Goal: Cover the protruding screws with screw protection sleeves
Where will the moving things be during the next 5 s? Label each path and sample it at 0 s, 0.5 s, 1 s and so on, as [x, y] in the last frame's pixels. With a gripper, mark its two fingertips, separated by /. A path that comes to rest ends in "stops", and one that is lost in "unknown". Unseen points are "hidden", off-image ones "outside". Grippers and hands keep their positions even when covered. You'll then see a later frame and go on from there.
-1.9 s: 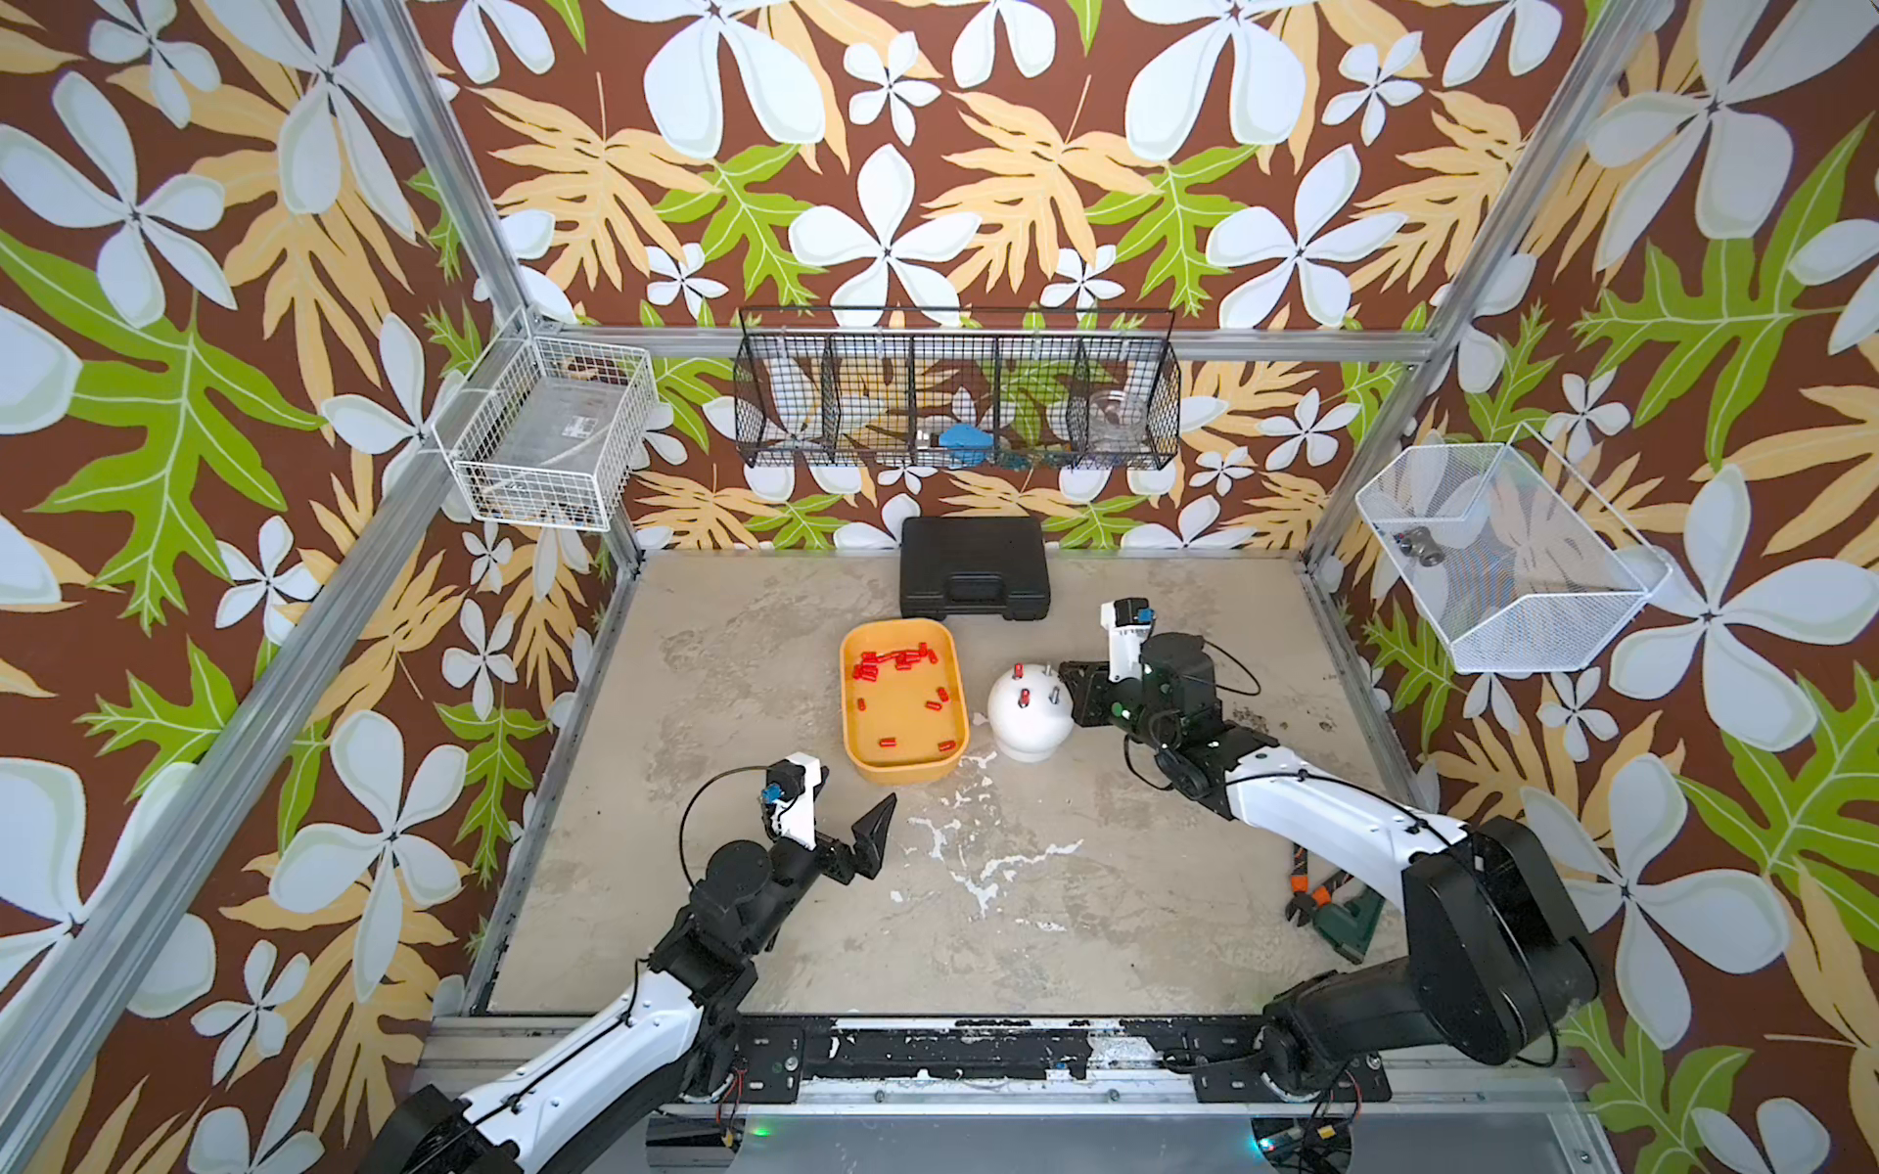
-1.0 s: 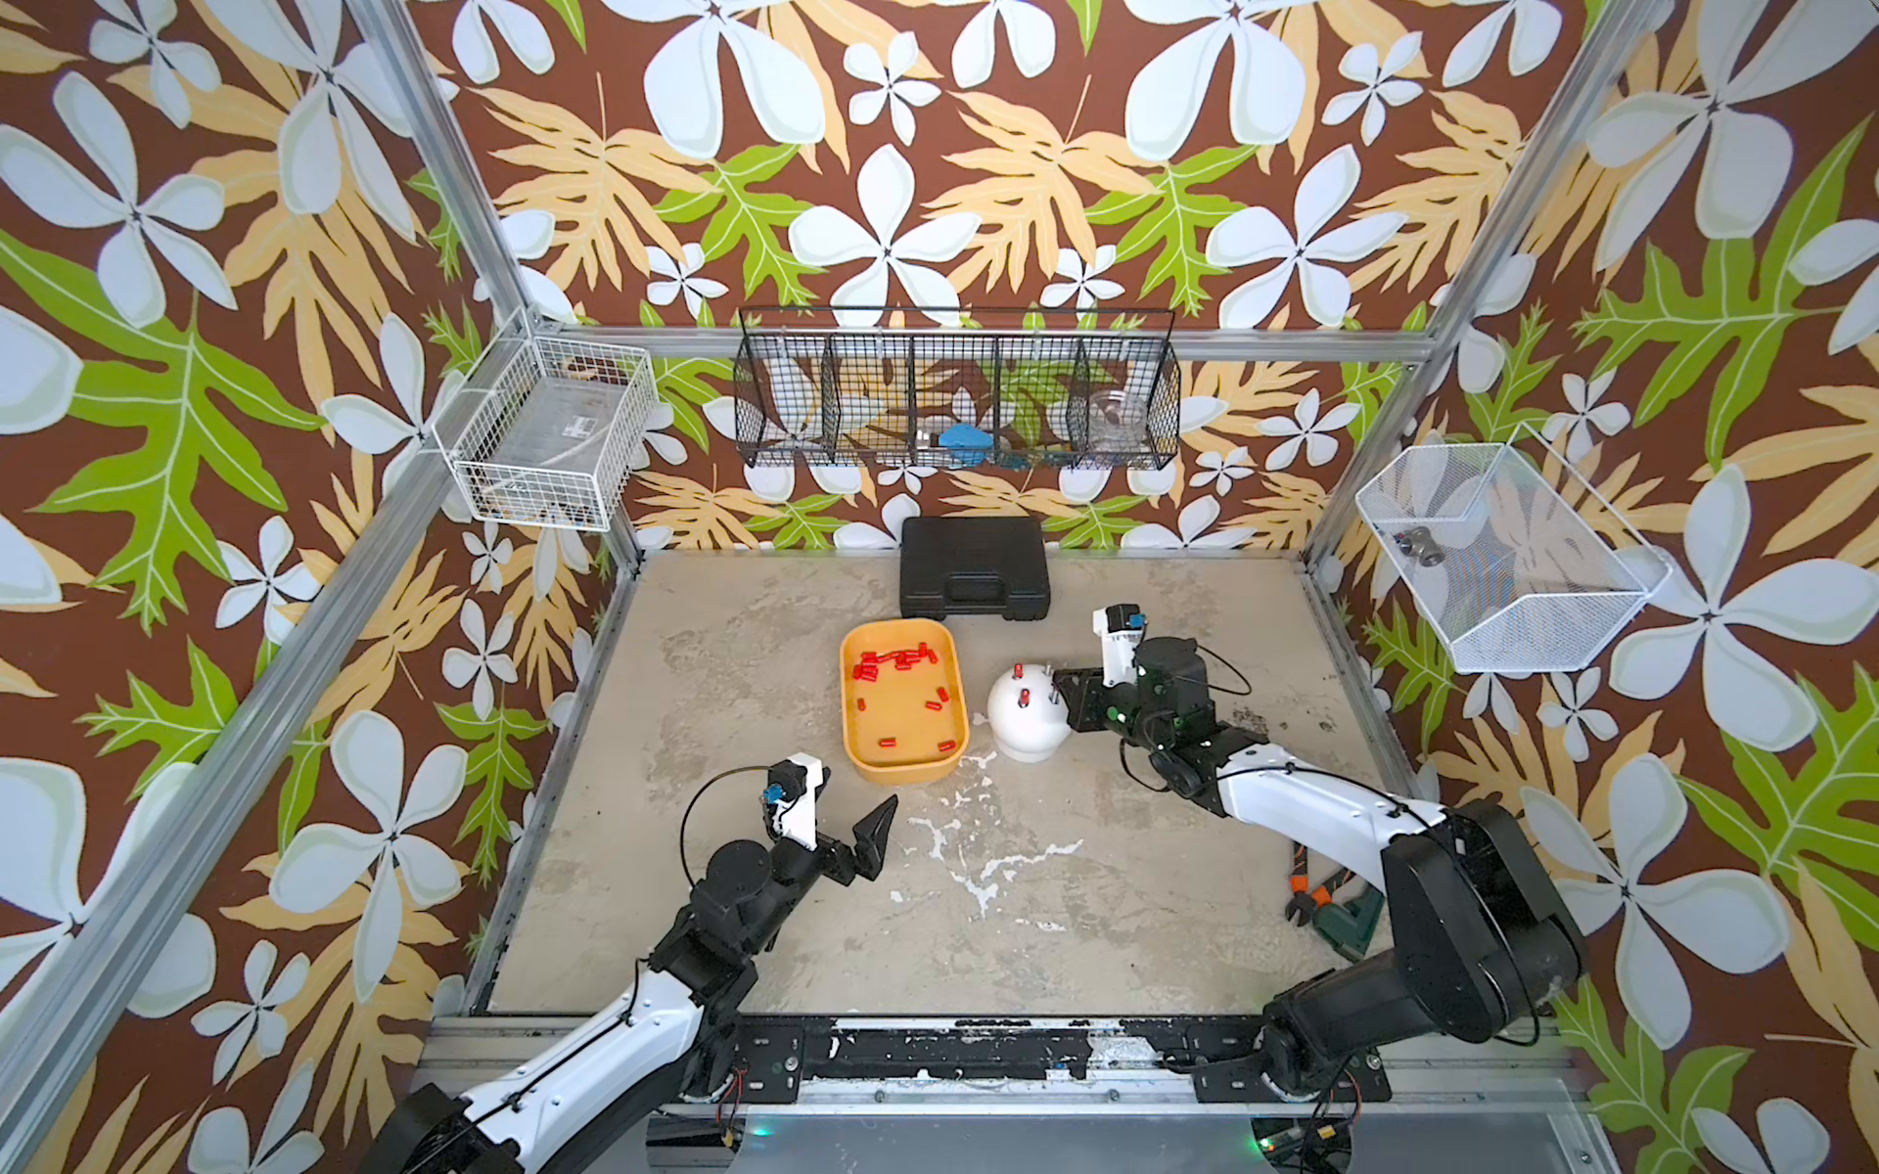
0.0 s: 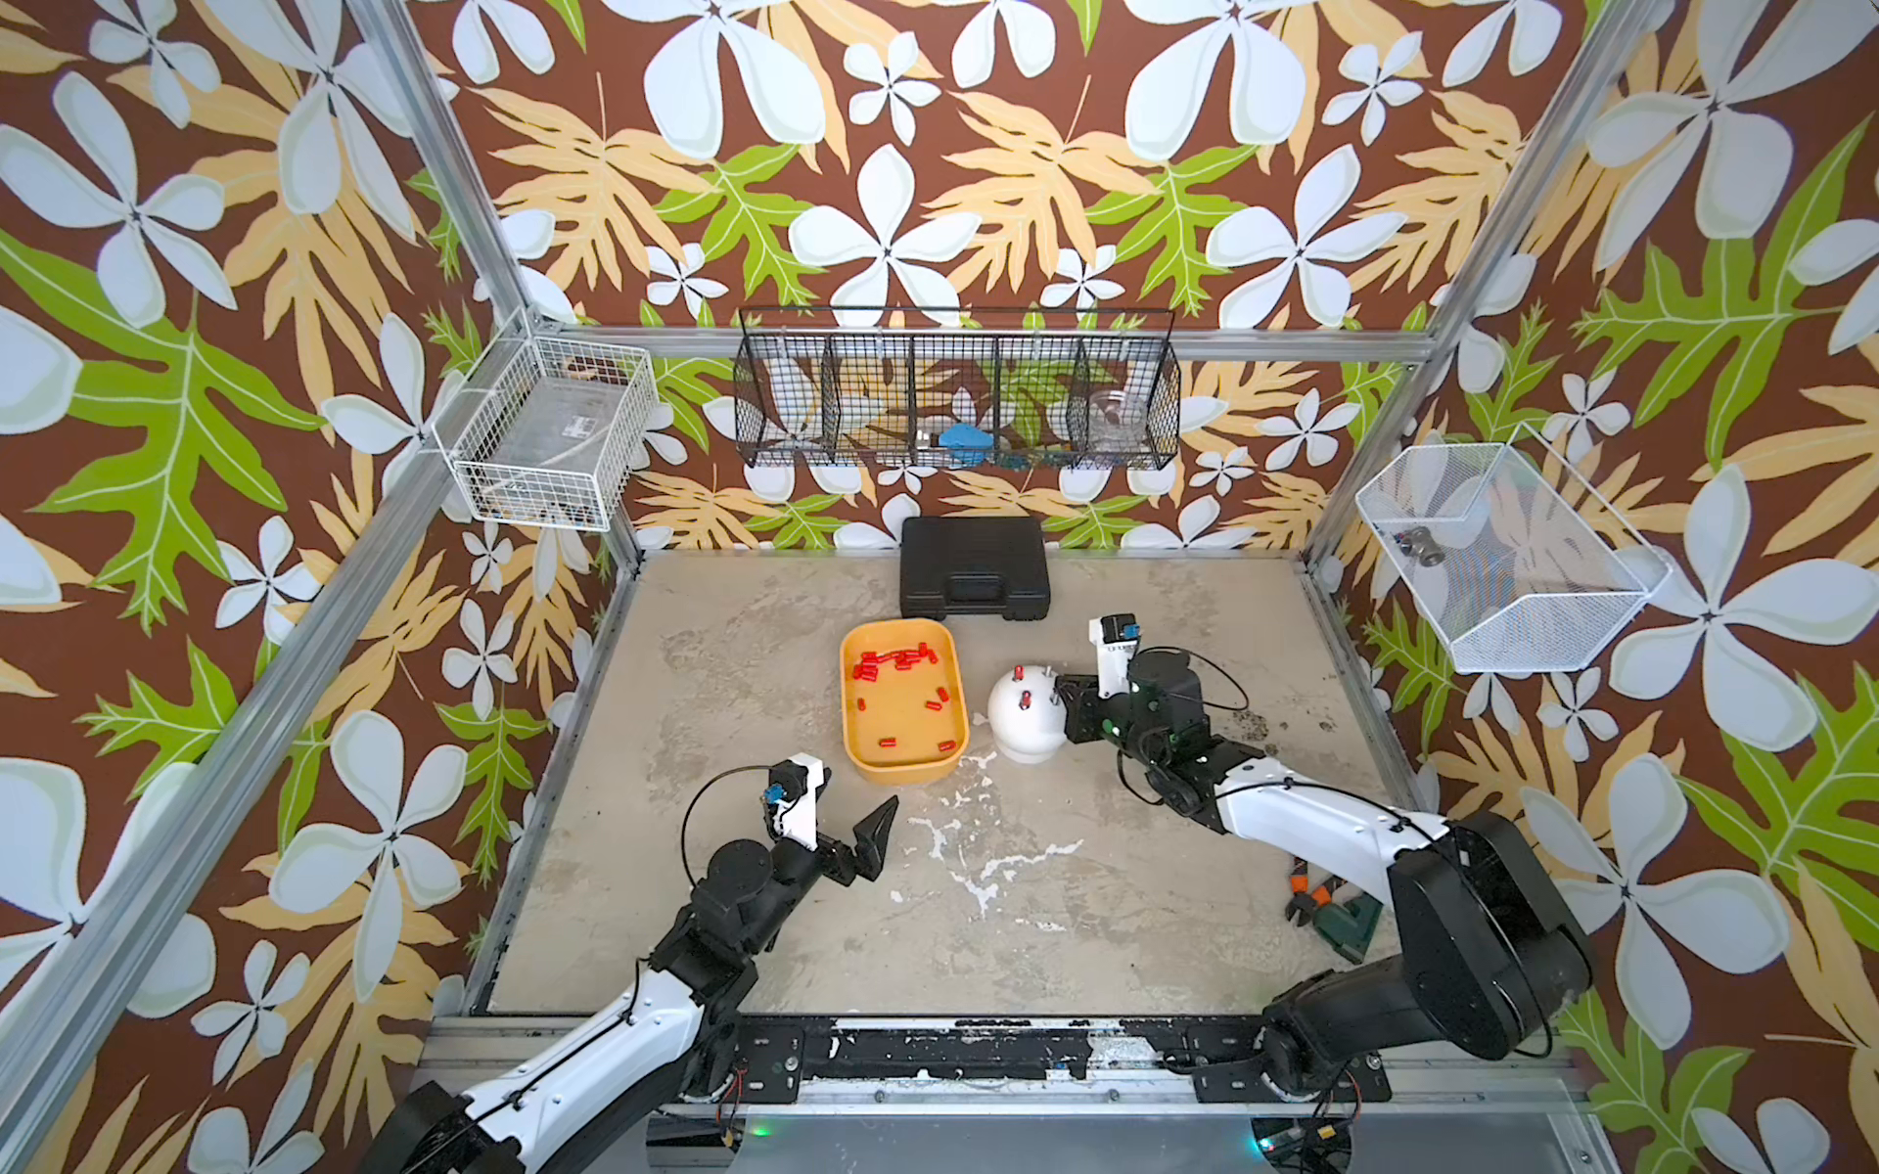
robot's left gripper: [831, 772]/[894, 799] [831, 772]/[894, 799] [831, 771]/[895, 798] [831, 771]/[895, 798] [831, 771]/[895, 798] [876, 694]/[918, 698] [917, 685]/[937, 685] [923, 706]/[946, 705] [927, 697]/[935, 696] [928, 682]/[930, 682] [929, 659]/[931, 659]
robot's right gripper: [1058, 682]/[1064, 681] [1058, 684]/[1064, 683] [1057, 686]/[1064, 685] [1056, 705]/[1068, 704] [1065, 694]/[1093, 691] [1059, 660]/[1082, 655] [1078, 722]/[1100, 717] [1088, 710]/[1111, 705] stops

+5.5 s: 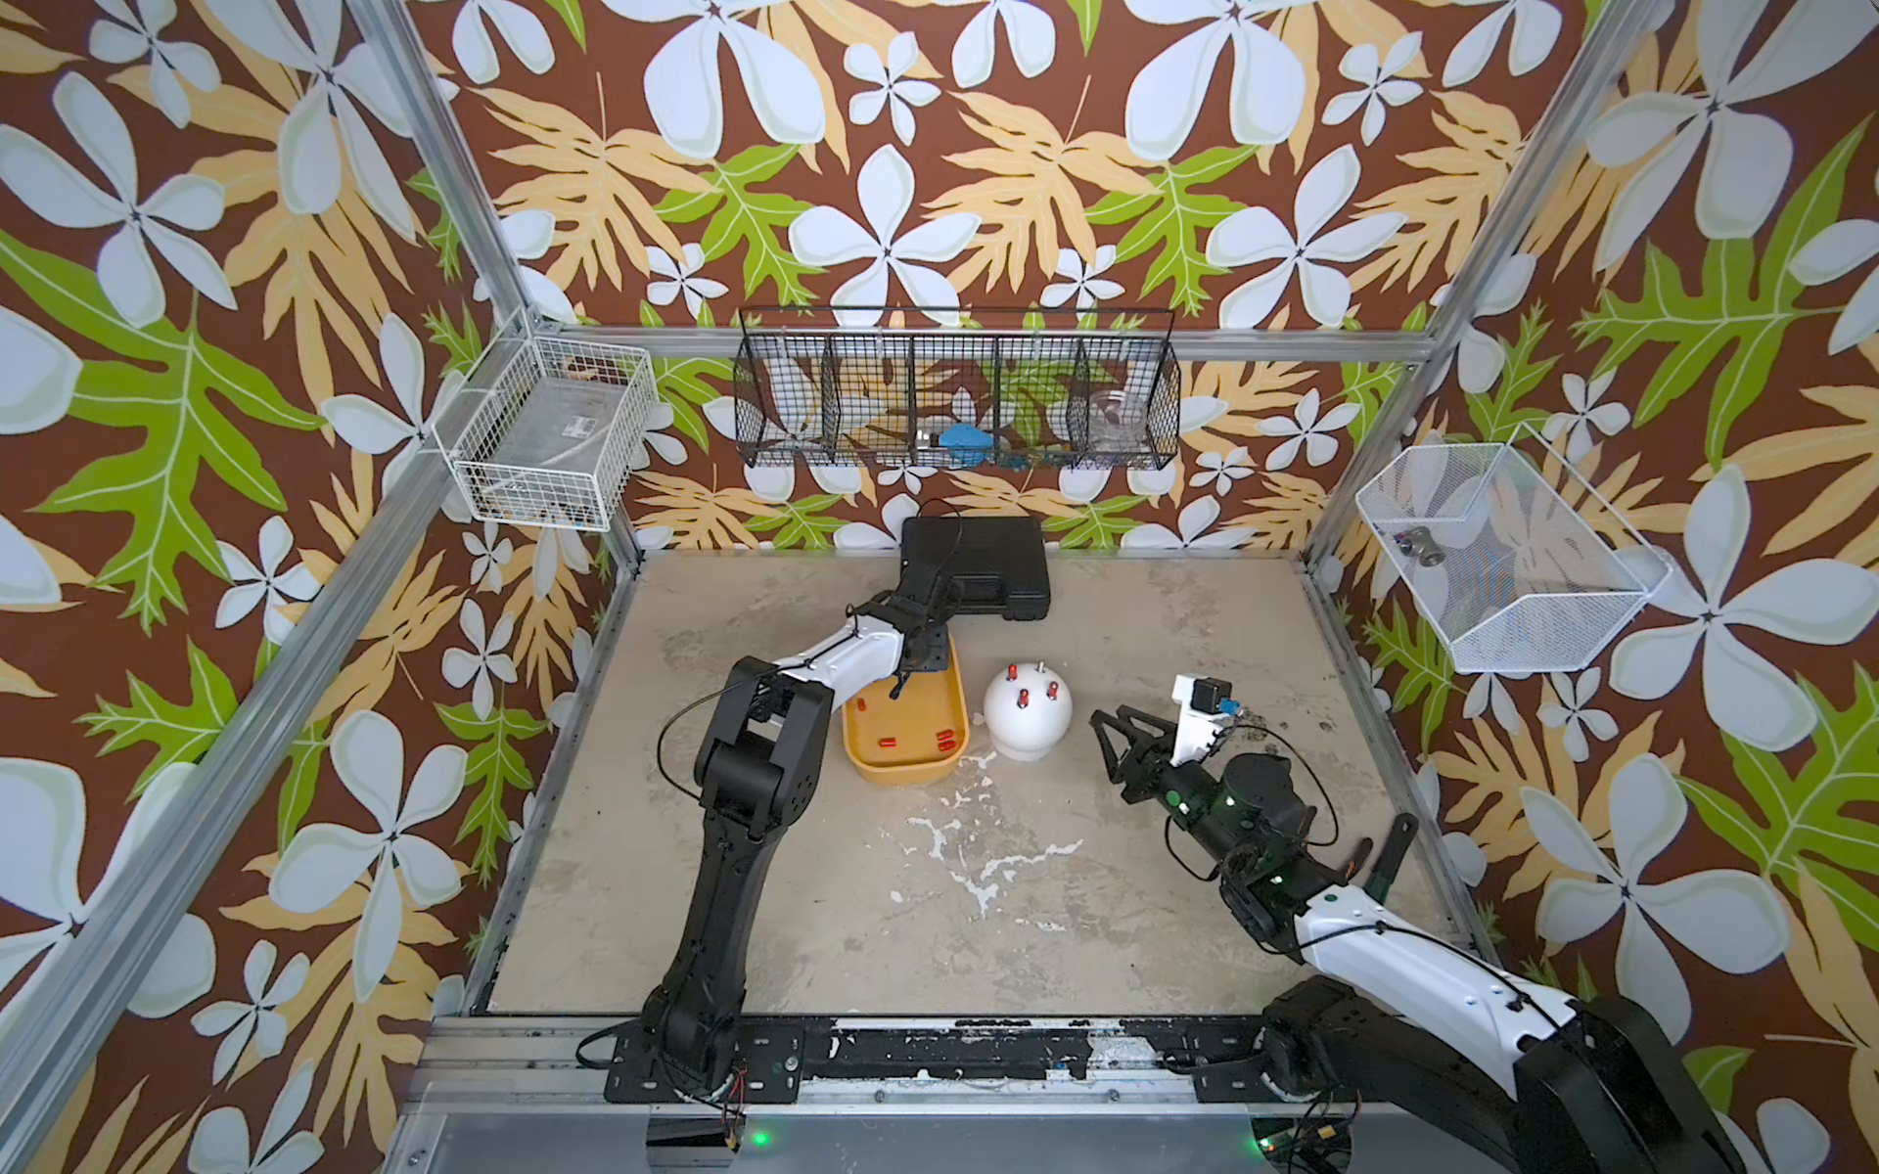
red sleeve: hidden hidden hidden hidden hidden hidden [1007, 845] hidden hidden [981, 872] [963, 896]
robot's left gripper: [911, 651]/[931, 652] [920, 654]/[924, 654] [918, 640]/[920, 640] [907, 686]/[909, 686] [957, 805]/[959, 805] [1013, 842]/[1016, 843] [1008, 806]/[1027, 809] [897, 805]/[925, 807] [874, 809]/[903, 812] stops
robot's right gripper: [1094, 715]/[1118, 711] [1095, 716]/[1118, 712] [1095, 714]/[1118, 710] [1097, 710]/[1121, 705] [1101, 716]/[1126, 712] [1108, 728]/[1134, 724] [1105, 726]/[1133, 723] [1003, 843]/[1024, 834] [992, 865]/[1019, 857] [967, 855]/[992, 843] [967, 880]/[988, 864]

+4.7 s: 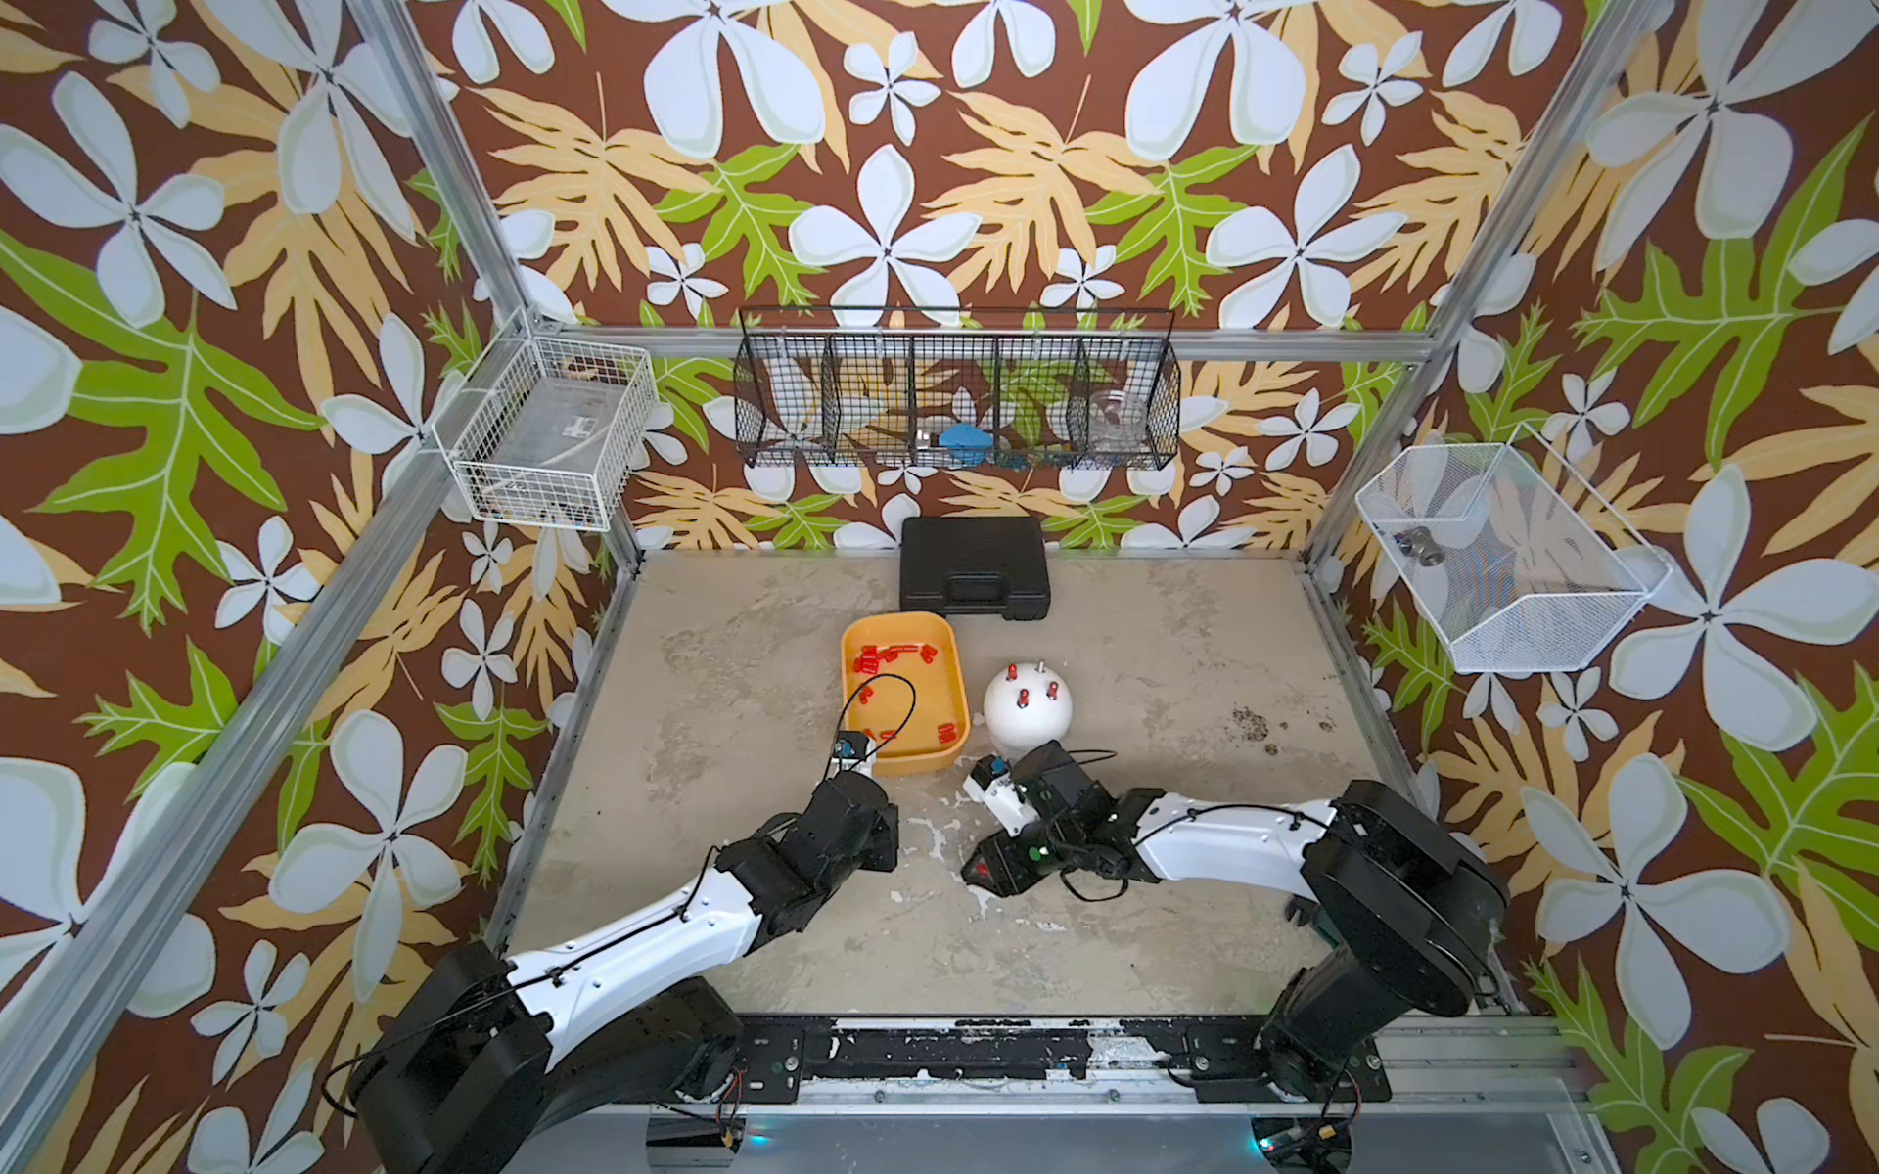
red sleeve: [981, 872] [951, 913] [945, 922] [945, 922] [945, 922] hidden [992, 819] [989, 813] [984, 804] [990, 795] [985, 763]
robot's left gripper: [869, 811]/[896, 813] [871, 812]/[899, 815] [850, 824]/[876, 823] [852, 825]/[878, 824] [852, 825]/[878, 824] [888, 790]/[910, 792] [933, 764]/[936, 794] [970, 772]/[974, 817] [979, 796]/[980, 805] [987, 803]/[988, 805] [964, 744]/[965, 745]
robot's right gripper: [964, 876]/[986, 862] [973, 874]/[993, 857] [964, 937]/[980, 911] [951, 941]/[963, 918] [945, 924]/[948, 918] [963, 840]/[963, 839] [997, 817]/[997, 816] [990, 811]/[990, 810] [987, 809]/[987, 809] [991, 809]/[991, 808] [1025, 761]/[1039, 725]

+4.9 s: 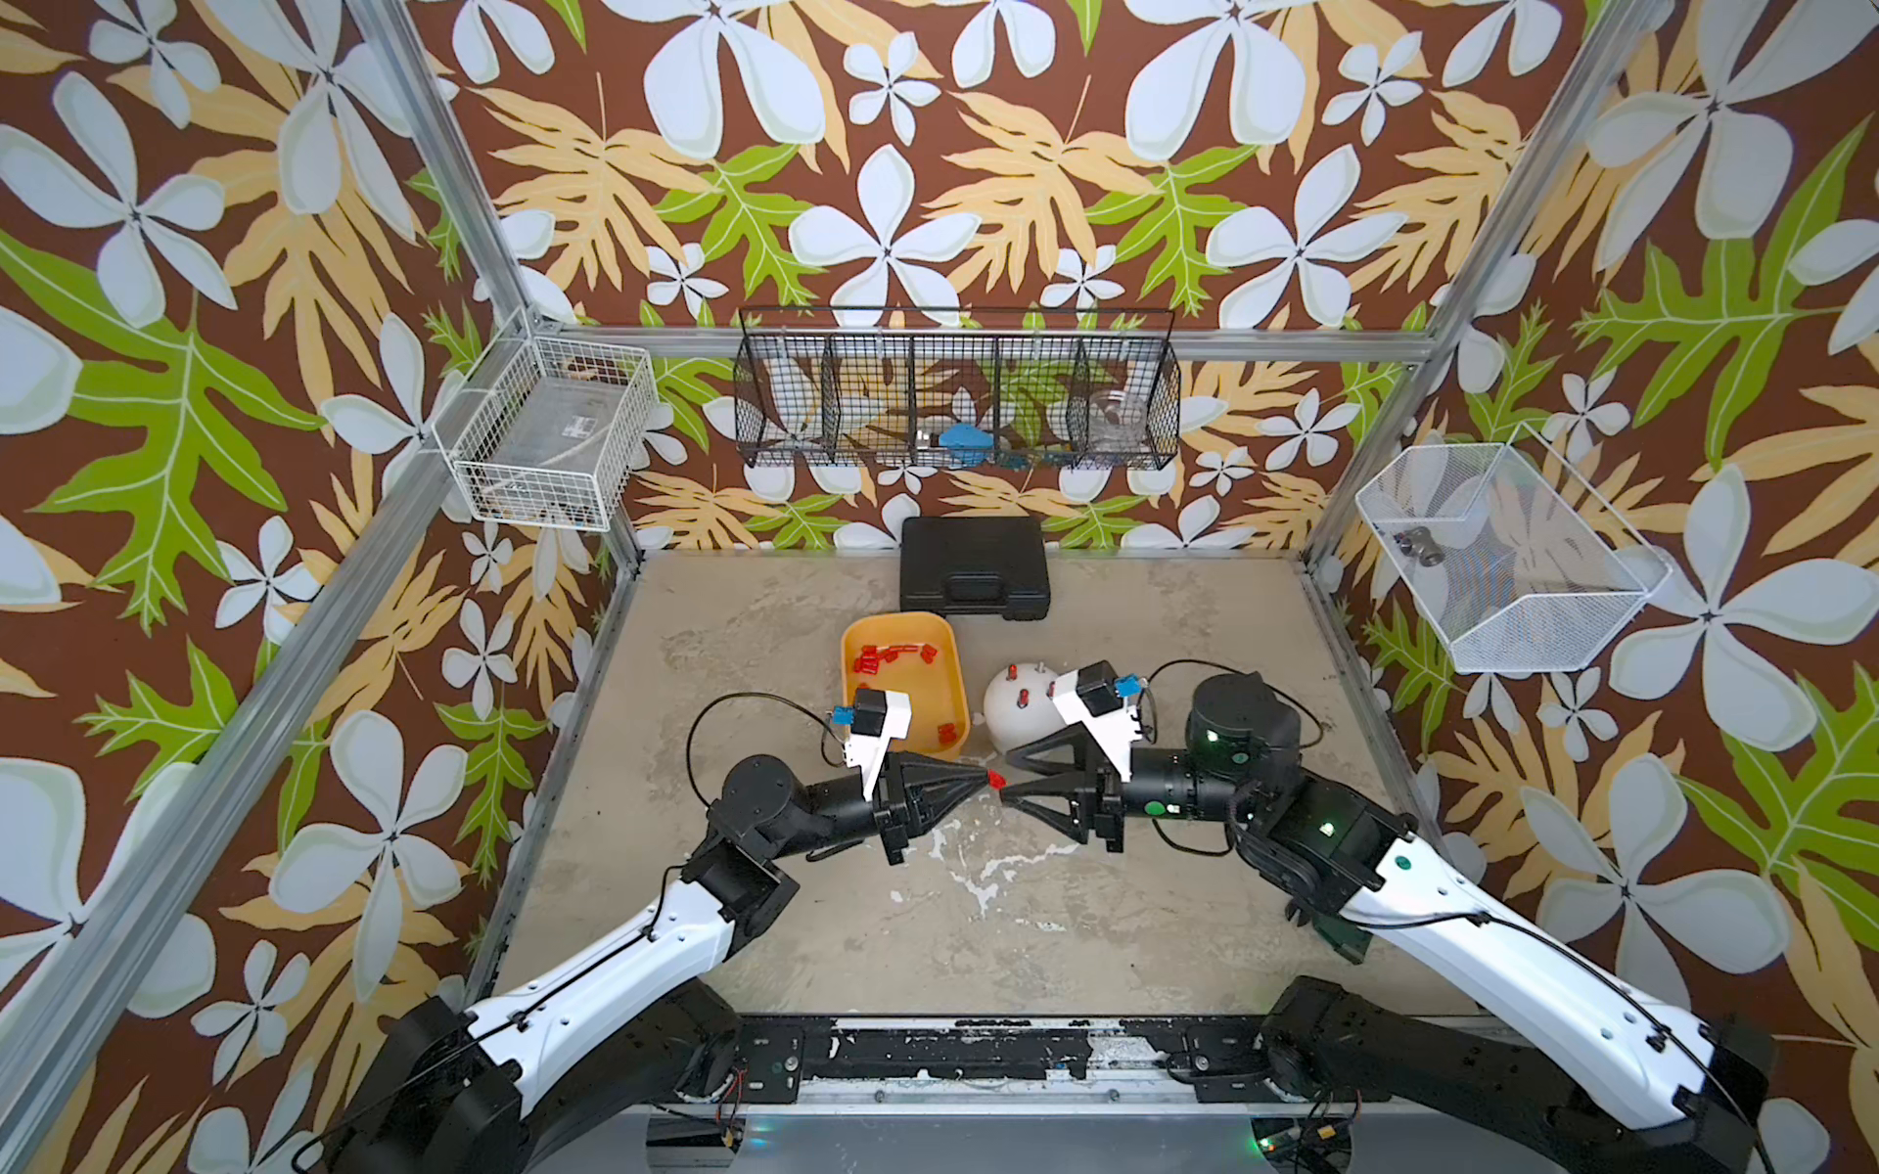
red sleeve: [995, 778] [956, 722] [950, 709] [951, 710] [951, 710] [951, 713] [963, 706] [1030, 780] [1020, 832] [1003, 837] [1001, 833]
robot's left gripper: [984, 773]/[985, 775] [938, 708]/[938, 709] [938, 707]/[938, 708] [940, 708]/[940, 709] [941, 709]/[941, 710] [943, 712]/[943, 713] [927, 715]/[947, 750] [954, 781]/[988, 834] [997, 810]/[1022, 878] [1007, 814]/[1023, 856] [1004, 820]/[1016, 849]
robot's right gripper: [1001, 792]/[1009, 759] [1043, 729]/[1046, 714] [1010, 714]/[1004, 700] [974, 714]/[968, 703] [962, 719]/[960, 714] [961, 716]/[961, 715] [962, 688]/[963, 687] [1047, 792]/[1048, 792] [1023, 831]/[1024, 831] [1008, 838]/[1009, 838] [1005, 830]/[1006, 829]

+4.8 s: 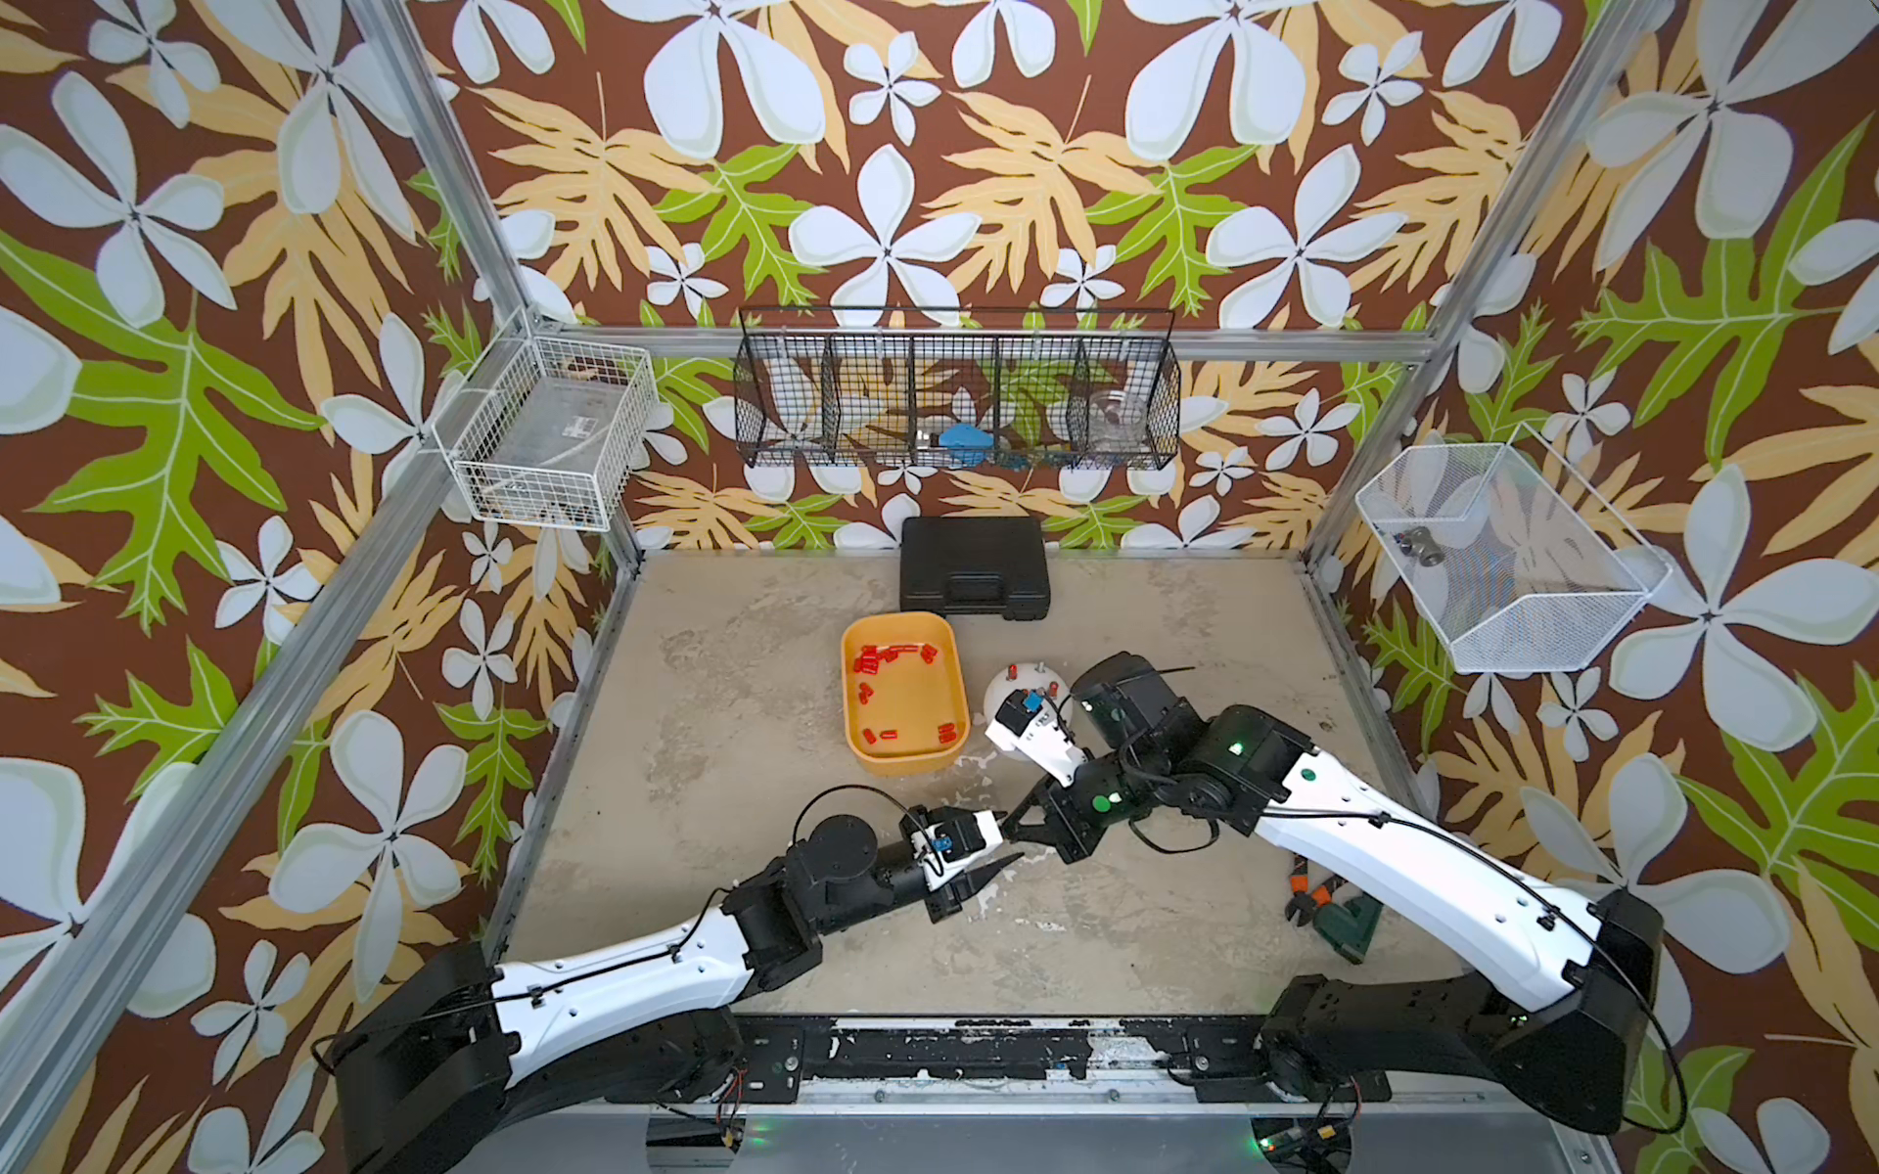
red sleeve: [1001, 834] [1001, 831] [1003, 831] [1019, 750] hidden hidden hidden hidden hidden hidden hidden
robot's left gripper: [1006, 816]/[1021, 854] [1003, 819]/[1013, 840] [1008, 829]/[1009, 832] [954, 796]/[985, 846] [897, 797]/[942, 844] stops
robot's right gripper: [1005, 833]/[1005, 833] [1007, 831]/[1008, 831] [1010, 828]/[1010, 827] [1024, 756]/[1025, 755] [1035, 627]/[1036, 627] [1054, 639]/[1055, 639] [1052, 656]/[1053, 655] [1052, 653]/[1053, 653] [1047, 656]/[1048, 656] [1037, 655]/[1038, 655] [1030, 652]/[1031, 652]

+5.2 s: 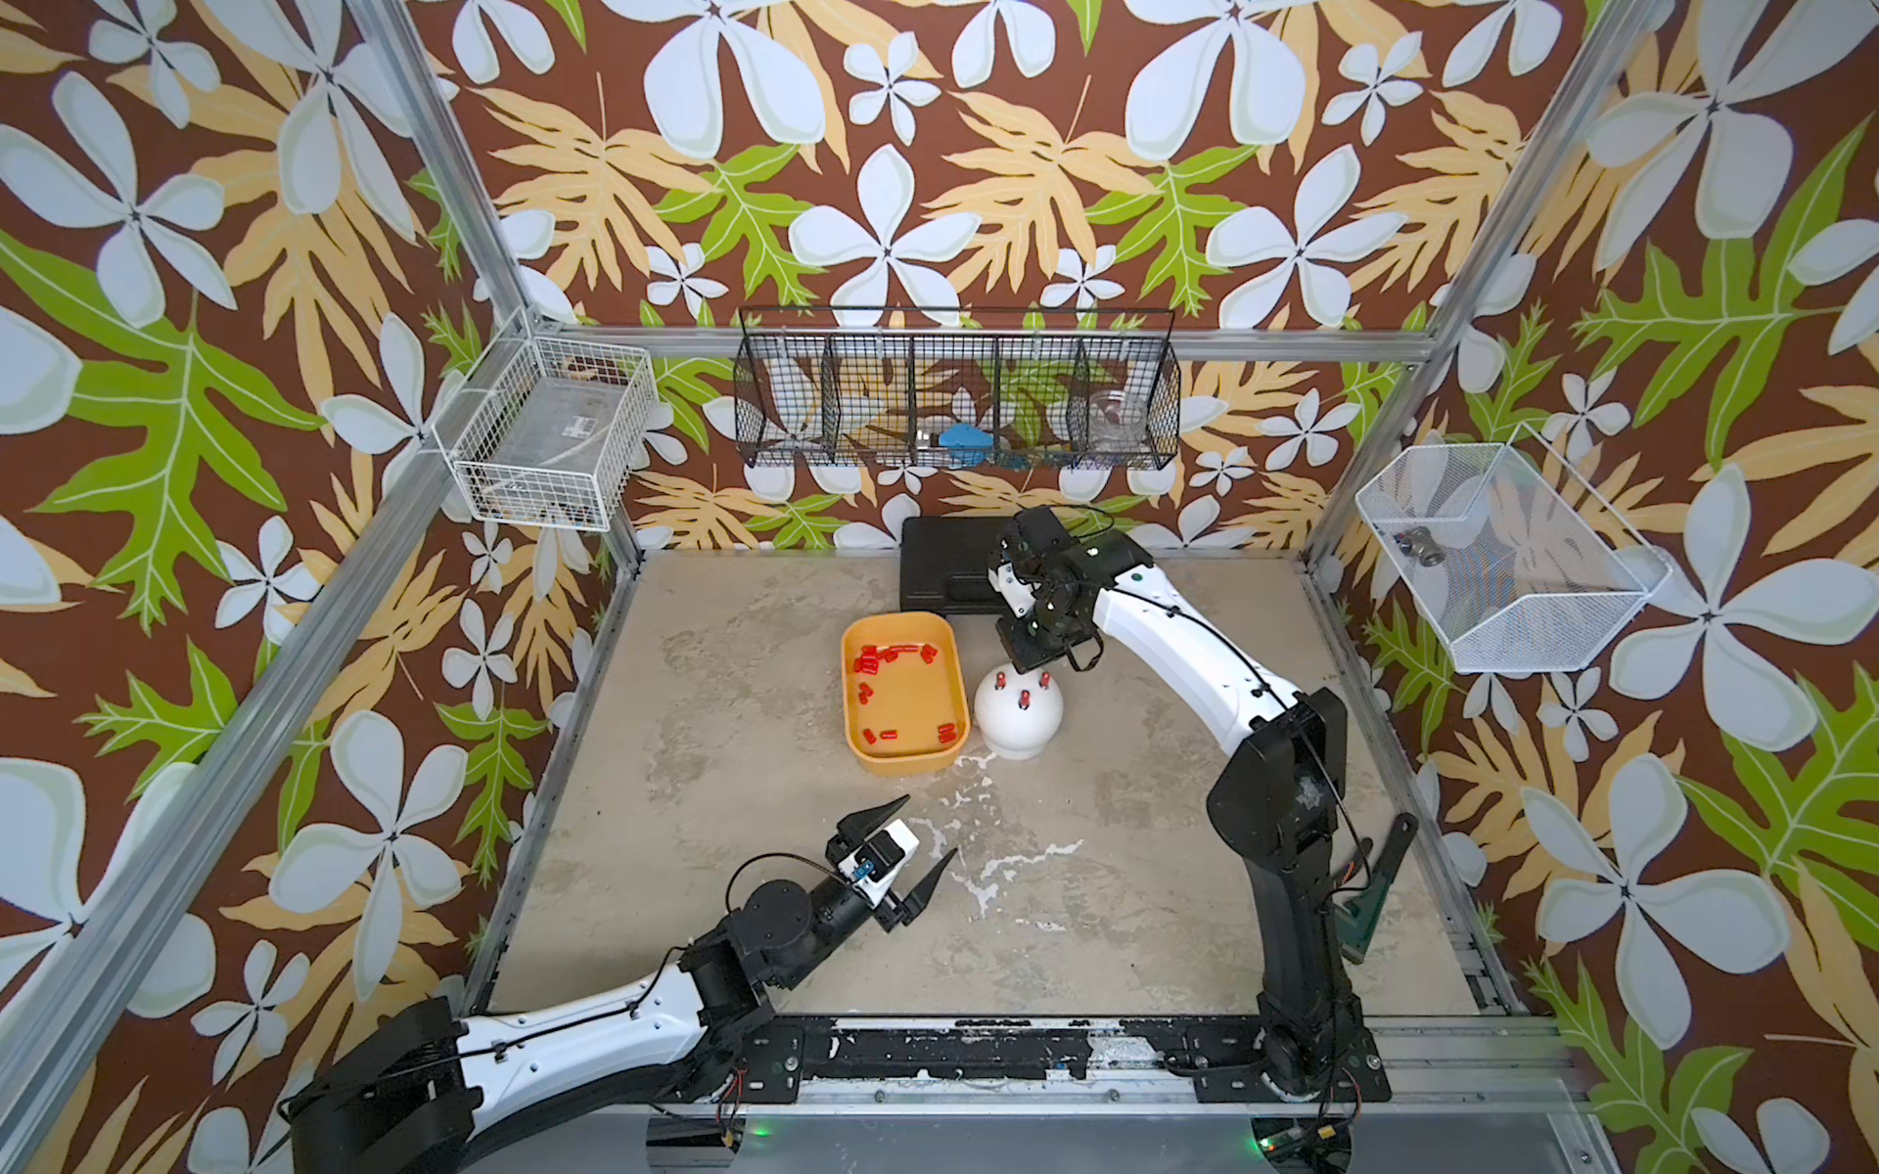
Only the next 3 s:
robot's left gripper: [910, 799]/[953, 849] [911, 801]/[954, 851] [910, 799]/[953, 849] [907, 796]/[952, 846] [797, 691]/[876, 702] [685, 732]/[762, 714] [697, 739]/[775, 728]
robot's right gripper: [1025, 654]/[1025, 654] [1013, 656]/[1035, 647] [1044, 647]/[1085, 645] [1022, 643]/[1059, 643] [1060, 602]/[1101, 603] [1215, 680]/[1293, 697] [1205, 744]/[1281, 751]

